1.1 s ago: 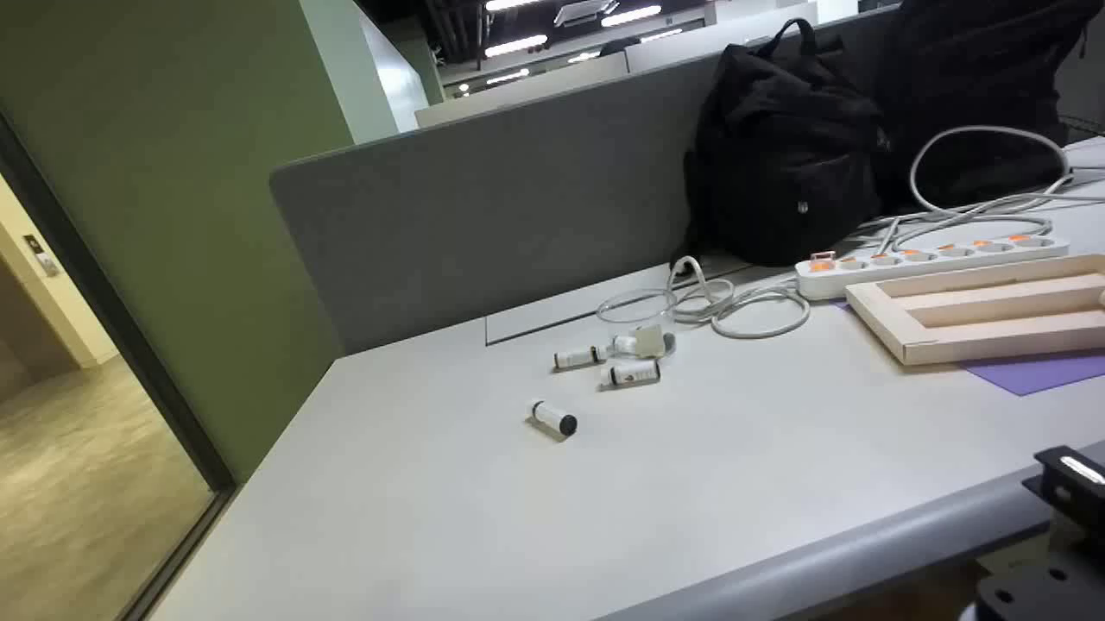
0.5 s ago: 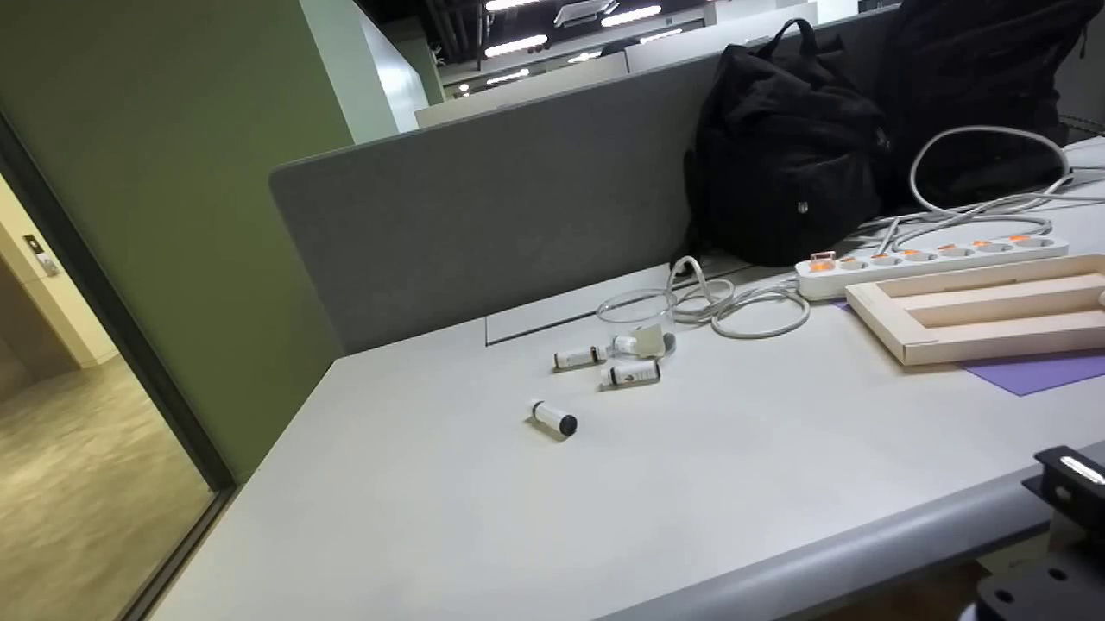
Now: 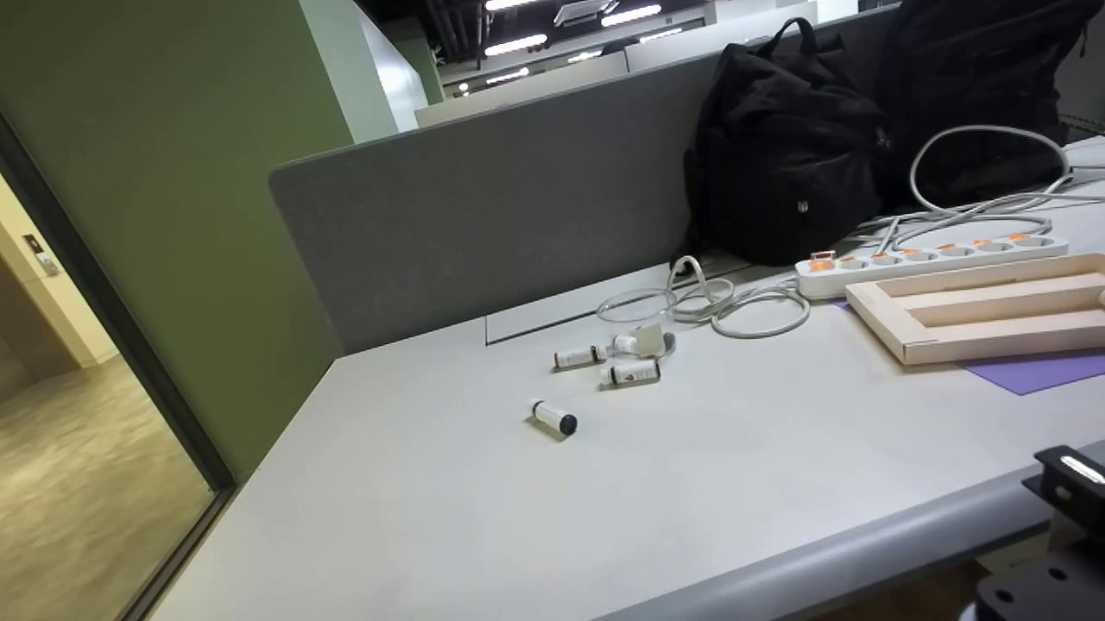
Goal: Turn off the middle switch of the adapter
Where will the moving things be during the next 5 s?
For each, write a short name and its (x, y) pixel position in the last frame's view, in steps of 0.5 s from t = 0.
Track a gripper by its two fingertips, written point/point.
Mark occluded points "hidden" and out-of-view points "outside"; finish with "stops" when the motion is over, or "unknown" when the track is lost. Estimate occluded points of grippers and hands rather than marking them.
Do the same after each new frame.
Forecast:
black robot gripper: outside outside outside outside (908, 72)/(981, 72) (924, 126)/(951, 126) (924, 154)/(935, 154) (910, 204)/(920, 204) (905, 230)/(915, 230) (905, 239)/(915, 239) (905, 248)/(915, 248)

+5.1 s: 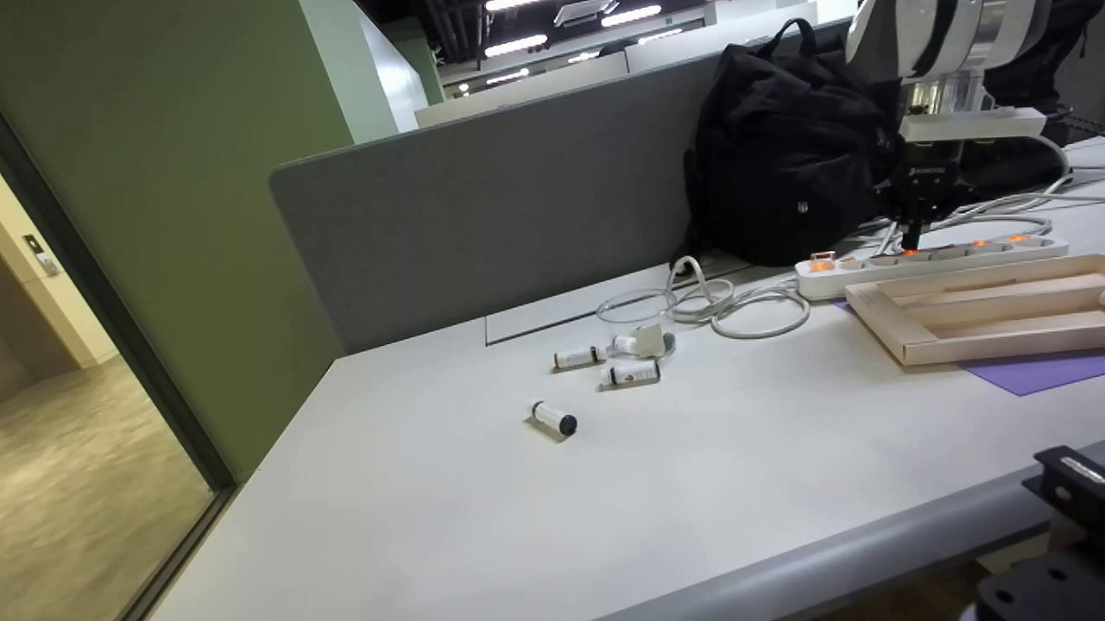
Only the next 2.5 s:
black robot gripper: (905, 250)/(915, 250) (905, 252)/(913, 252) (903, 254)/(911, 254) (900, 253)/(909, 253) (881, 247)/(889, 245) (834, 172)/(886, 161)

